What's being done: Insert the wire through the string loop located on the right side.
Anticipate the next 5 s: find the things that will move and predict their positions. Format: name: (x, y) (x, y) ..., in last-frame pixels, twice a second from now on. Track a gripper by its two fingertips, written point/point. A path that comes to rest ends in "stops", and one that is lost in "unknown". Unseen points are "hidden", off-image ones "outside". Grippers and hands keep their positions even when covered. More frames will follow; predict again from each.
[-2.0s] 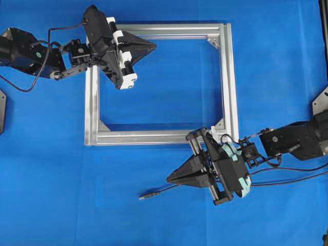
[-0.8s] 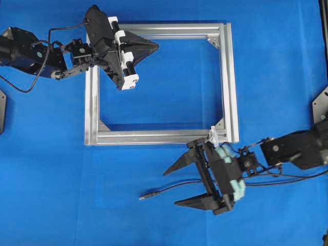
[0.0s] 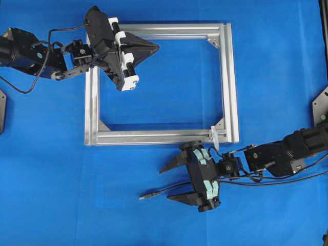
black wire with plug: (232, 183) (231, 181) (231, 182) (231, 182) (232, 182) (236, 182) (245, 179) (255, 177) (269, 168) (275, 161) (274, 148)
robot's right gripper: (163, 198)/(158, 175) (161, 187)/(161, 186) (163, 188)/(162, 187) (164, 190)/(164, 189) (164, 190)/(164, 189) (164, 190)/(164, 189) (165, 190)/(165, 189) (210, 188)/(209, 187) (246, 174)/(245, 173) (249, 172)/(249, 171) (248, 152)/(247, 152)

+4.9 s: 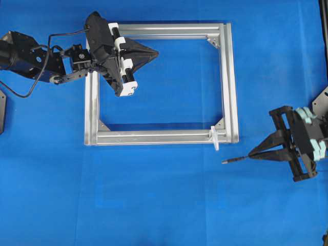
black wire with plug: (274, 151) (273, 136) (273, 136) (273, 136) (273, 136) (270, 137) (263, 142) (258, 145) stops
robot's left gripper: (156, 54)/(156, 56) (156, 54)/(156, 56) (156, 54)/(156, 56) (156, 54)/(156, 57) (156, 55)/(156, 57) (156, 55)/(156, 57) (156, 56)/(157, 58) (156, 58)/(157, 60) (159, 72)/(160, 74) (154, 134)/(154, 136) (153, 148)/(153, 151)
robot's right gripper: (248, 157)/(248, 157) (245, 143)/(245, 142) (244, 142)/(244, 141) (244, 142)/(244, 141) (244, 141)/(244, 141) (244, 141)/(244, 141) (233, 143)/(233, 142) (215, 146)/(215, 145) stops

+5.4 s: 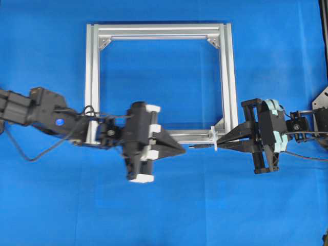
black wire with plug: (257, 145) (257, 145) (257, 145) (257, 145) (257, 145) (257, 145) (257, 145) (249, 145) (241, 146) (233, 147) (216, 147)
robot's left gripper: (182, 150)/(182, 153) (202, 143)/(202, 145) (203, 128)/(201, 162) (201, 130)/(199, 164) (203, 134)/(200, 168) (203, 135)/(200, 167) (202, 142)/(202, 147) (203, 140)/(203, 145) (198, 139)/(197, 144) (152, 134)/(152, 139) (115, 142)/(115, 147)
robot's right gripper: (215, 146)/(215, 145) (214, 146)/(214, 145) (214, 146)/(214, 145) (214, 146)/(214, 145) (214, 145)/(214, 145) (214, 145)/(214, 144) (214, 145)/(214, 144) (216, 154)/(214, 133) (218, 160)/(215, 128) stops

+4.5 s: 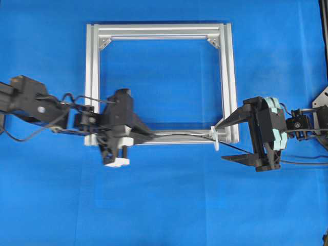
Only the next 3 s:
black wire with plug: (233, 147) (216, 147) (200, 146) (196, 144) (201, 142) (206, 140) (207, 139)
robot's left gripper: (150, 134)/(150, 139) (114, 142)/(114, 147) (85, 138)/(84, 143) (76, 136)/(75, 141) (76, 122)/(69, 154) (74, 120)/(66, 152) (67, 110)/(59, 143)
robot's right gripper: (219, 160)/(215, 128) (219, 160)/(215, 128) (218, 160)/(215, 128) (220, 160)/(217, 128) (221, 160)/(217, 128) (227, 160)/(222, 126) (234, 156)/(228, 121)

